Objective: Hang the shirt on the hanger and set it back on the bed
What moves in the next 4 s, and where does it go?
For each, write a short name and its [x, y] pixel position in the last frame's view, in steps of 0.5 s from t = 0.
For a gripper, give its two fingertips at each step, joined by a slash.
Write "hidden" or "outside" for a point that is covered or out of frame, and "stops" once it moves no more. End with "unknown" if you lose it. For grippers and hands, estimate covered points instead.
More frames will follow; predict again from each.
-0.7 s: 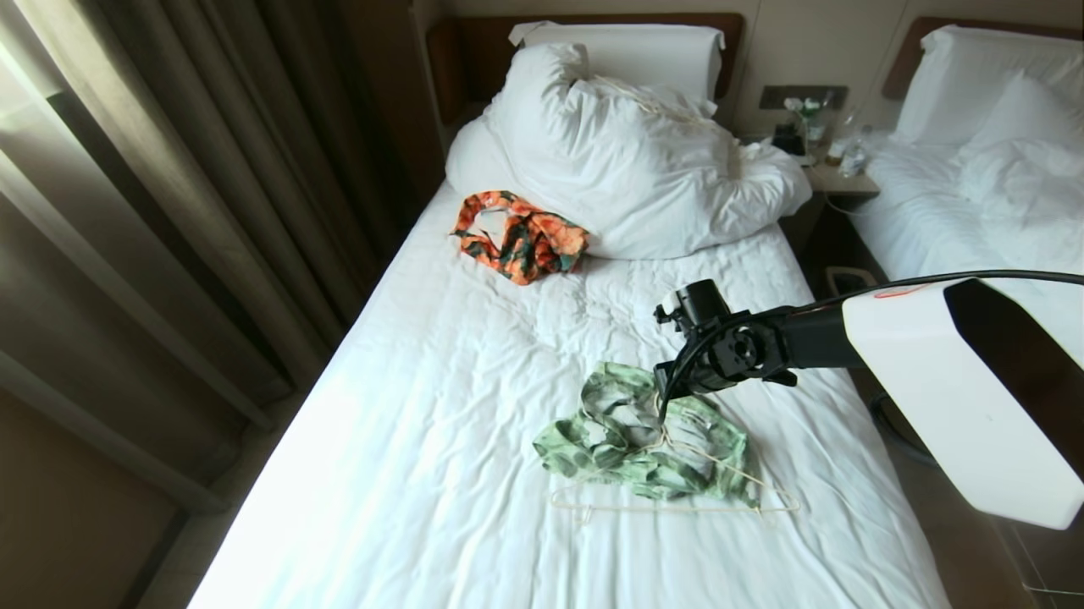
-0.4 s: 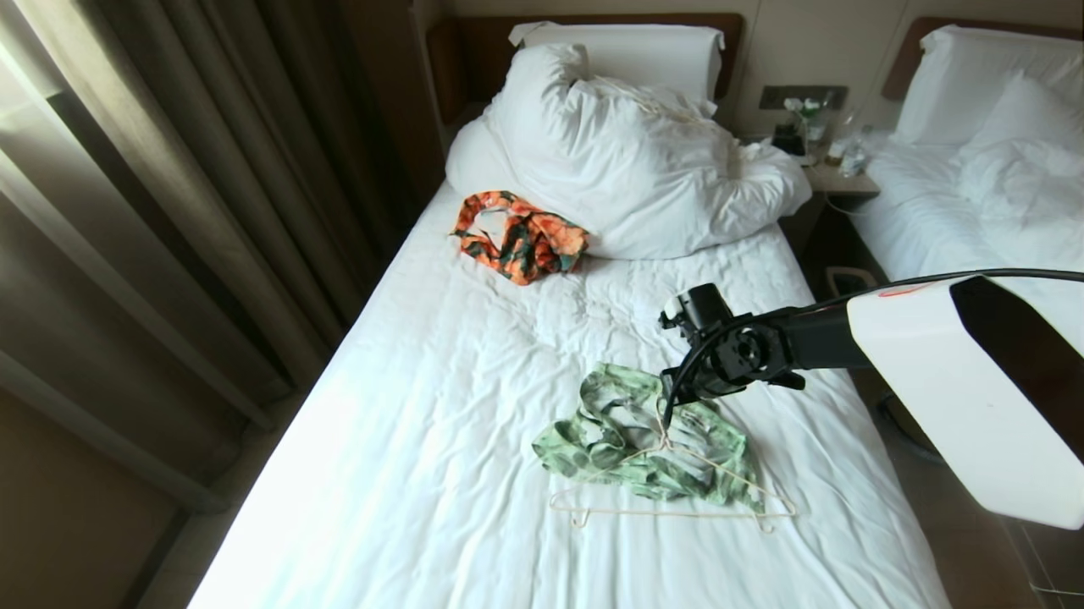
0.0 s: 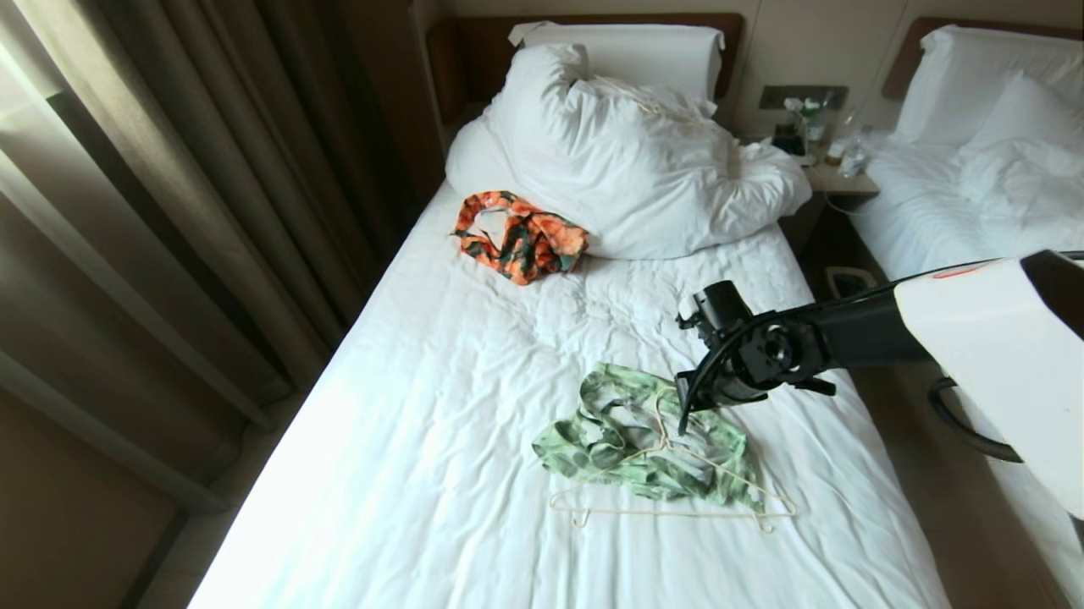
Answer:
robot's right gripper: [685, 396]/[688, 395] [761, 344]/[763, 344] [1000, 336]/[1002, 337] outside outside outside outside outside outside

